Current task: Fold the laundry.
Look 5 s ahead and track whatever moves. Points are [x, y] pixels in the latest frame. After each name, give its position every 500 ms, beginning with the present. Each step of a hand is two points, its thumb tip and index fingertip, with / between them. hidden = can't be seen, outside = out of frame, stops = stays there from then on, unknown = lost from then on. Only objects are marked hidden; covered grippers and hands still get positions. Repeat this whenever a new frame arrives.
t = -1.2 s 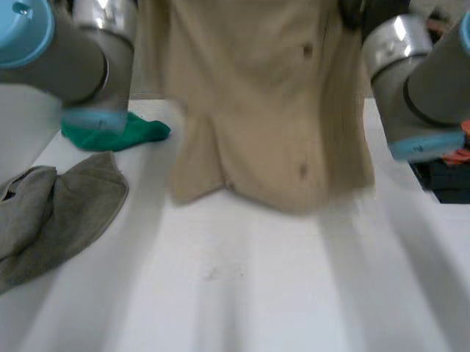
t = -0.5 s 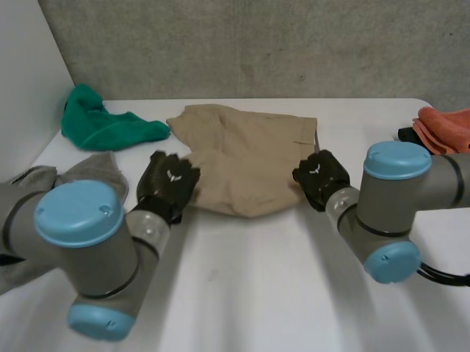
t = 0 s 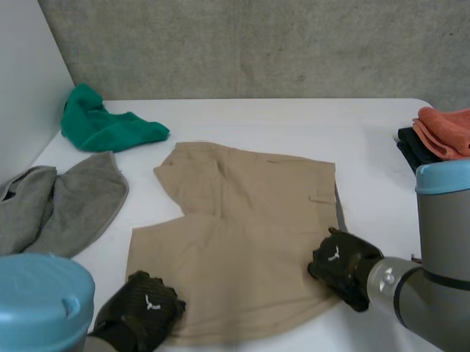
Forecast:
khaki shorts: [234, 247] [232, 256] [232, 256] [232, 256] [231, 256] [231, 256] [230, 256] [228, 250] [229, 236] [241, 226] [246, 255]
left black-gloved robot hand: [173, 323]/[181, 307] [165, 248]/[208, 192] [190, 186]/[221, 155] [173, 195]/[196, 173] [151, 194]/[169, 171] [155, 180]/[179, 148] [146, 210]/[171, 182] [142, 247]/[168, 203] [163, 299]/[184, 233] [152, 309]/[168, 250] [141, 328]/[155, 300]
right black-gloved robot hand: [322, 282]/[311, 271] [324, 295]/[314, 284] [323, 288]/[312, 277] [322, 284]/[311, 273] [322, 282]/[311, 271] [322, 282]/[311, 271] [322, 282]/[311, 270] [318, 269]/[308, 254] [316, 244]/[308, 223] [334, 243]/[327, 222] [355, 301]/[341, 283]

